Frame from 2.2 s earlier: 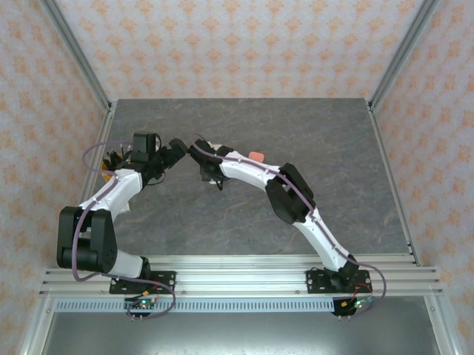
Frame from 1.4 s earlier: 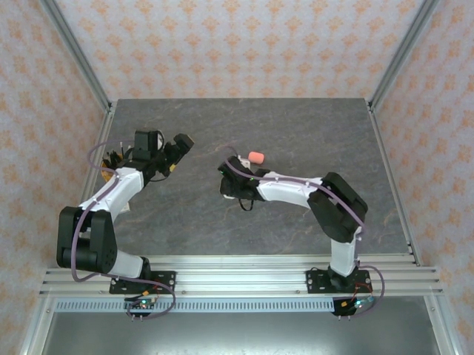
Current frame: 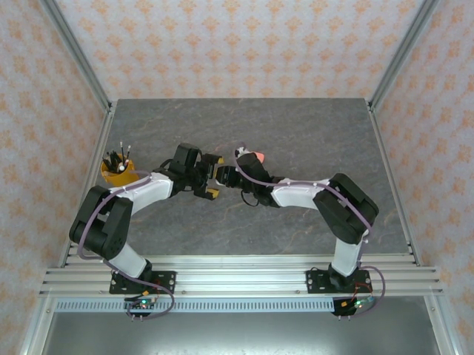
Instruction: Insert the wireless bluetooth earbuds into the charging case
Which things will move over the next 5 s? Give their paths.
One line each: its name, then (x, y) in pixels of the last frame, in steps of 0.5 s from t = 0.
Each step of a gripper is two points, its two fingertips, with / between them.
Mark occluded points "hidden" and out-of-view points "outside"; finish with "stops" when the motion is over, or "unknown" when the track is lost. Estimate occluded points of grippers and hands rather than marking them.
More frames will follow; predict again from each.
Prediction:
white charging case: (220, 178) (217, 177) (215, 177) (213, 178) (210, 184) hidden hidden hidden hidden (211, 200) (211, 200)
robot's left gripper: (218, 190)/(222, 164) (220, 185)/(222, 160) (221, 182)/(221, 166) (219, 182)/(220, 167) (203, 188)/(210, 176) (187, 173)/(200, 169) (194, 179)/(206, 179) (201, 190)/(212, 189) (201, 193)/(213, 193) (204, 185)/(229, 181) (179, 167)/(203, 157)
robot's right gripper: (218, 172)/(225, 173) (216, 173)/(223, 174) (215, 171)/(222, 171) (213, 172)/(225, 172) (241, 173)/(257, 175) (261, 178)/(277, 182) (274, 174)/(291, 179) (278, 175)/(296, 181) (279, 171)/(297, 176) (278, 174)/(297, 180) (236, 185)/(257, 188)

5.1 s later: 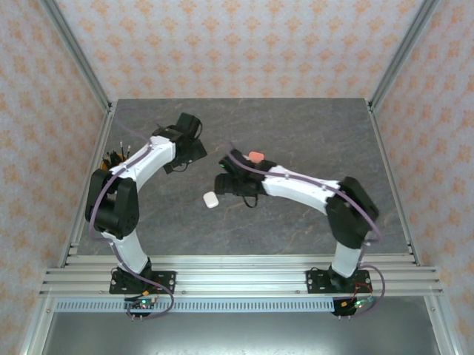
white charging case: (211, 200) hidden hidden hidden (229, 193) (229, 193) hidden hidden hidden hidden hidden
robot's left gripper: (174, 166)/(197, 155) (165, 164)/(186, 149) (168, 168)/(189, 153) (170, 172)/(190, 156) (170, 173)/(188, 155) (171, 174)/(188, 155) (171, 175)/(188, 157) (171, 177)/(188, 158) stops
robot's right gripper: (222, 187)/(244, 188) (204, 198)/(224, 191) (211, 203)/(229, 194) (226, 193)/(248, 187) (218, 178)/(241, 181) (221, 187)/(244, 190) (222, 191)/(243, 193) (221, 191)/(241, 194) stops

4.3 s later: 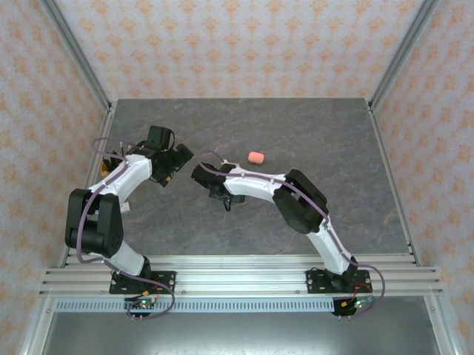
robot's left gripper: (171, 177)/(188, 158) (171, 178)/(188, 159) (171, 187)/(188, 168) (182, 193)/(199, 176) (195, 193)/(210, 180) (209, 189)/(221, 181) (212, 185)/(223, 178) (216, 181)/(225, 175) (218, 179)/(226, 174) (219, 177)/(225, 173) (221, 175)/(226, 171)
robot's right gripper: (221, 191)/(239, 194) (223, 191)/(237, 193) (225, 189)/(238, 192) (232, 180)/(245, 185) (233, 171)/(244, 179) (228, 168)/(239, 176) (224, 166)/(234, 176) (223, 169)/(233, 178) (222, 168)/(230, 178) (220, 167)/(227, 177) (220, 165)/(227, 176)

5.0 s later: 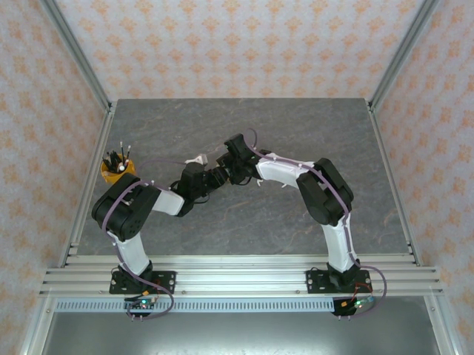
white charging case: (224, 170) (224, 169) (223, 167) (223, 164) (231, 165) (236, 165) (240, 165) stops
robot's left gripper: (221, 175)/(226, 171) (222, 174)/(228, 170) (224, 171)/(227, 169) (223, 169)/(226, 167) (230, 168)/(233, 167) (237, 173)/(239, 172) (239, 173)/(241, 173) (243, 170)/(245, 170) stops
robot's right gripper: (220, 165)/(227, 176) (221, 164)/(228, 175) (222, 163)/(228, 174) (233, 150)/(243, 167) (257, 164)/(273, 175) (247, 168)/(261, 173) (246, 167)/(259, 172) (260, 163)/(271, 169) (252, 159)/(261, 164) (246, 160)/(255, 166) (246, 162)/(255, 167)

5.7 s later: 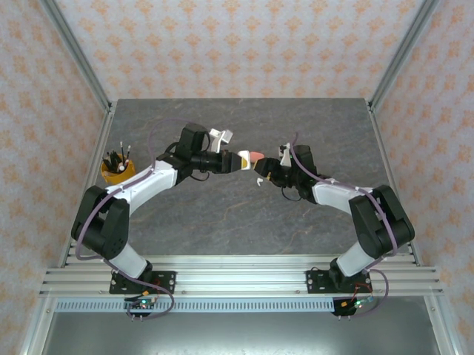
white charging case: (244, 160) (246, 160) (250, 159) (250, 159) (250, 159) (250, 158) (251, 158) (253, 156) stops
robot's left gripper: (244, 165)/(246, 165) (245, 165)/(247, 165) (249, 163)/(251, 163) (250, 163)/(252, 163) (250, 164)/(252, 163) (250, 164)/(252, 164) (251, 163)/(253, 163) (253, 161)/(254, 161) (253, 160)/(255, 160) (250, 162)/(257, 161) (231, 143)/(244, 146)
robot's right gripper: (254, 167)/(262, 172) (259, 163)/(266, 168) (256, 164)/(261, 167) (255, 161)/(258, 163) (256, 161)/(259, 163) (255, 162)/(258, 164) (255, 161)/(257, 163) (256, 163)/(258, 164) (256, 161)/(257, 161) (259, 160)/(259, 160) (264, 162)/(264, 162)

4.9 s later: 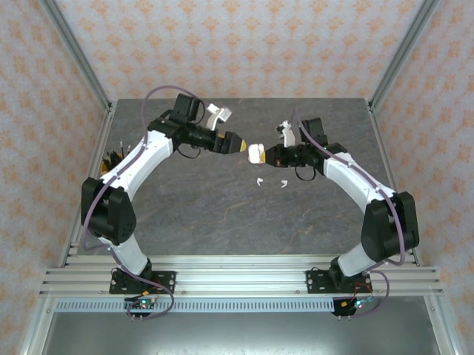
white charging case: (256, 154) (255, 161) (253, 163) (251, 163) (249, 161) stops
robot's left gripper: (232, 146)/(245, 148) (219, 149)/(237, 156) (229, 154)/(240, 160) (235, 156)/(242, 162) (244, 164)/(247, 168) (244, 166)/(246, 169) (245, 167)/(247, 169) (246, 167)/(246, 168) (246, 167)/(247, 168) (245, 163)/(246, 165) (246, 162)/(246, 164)

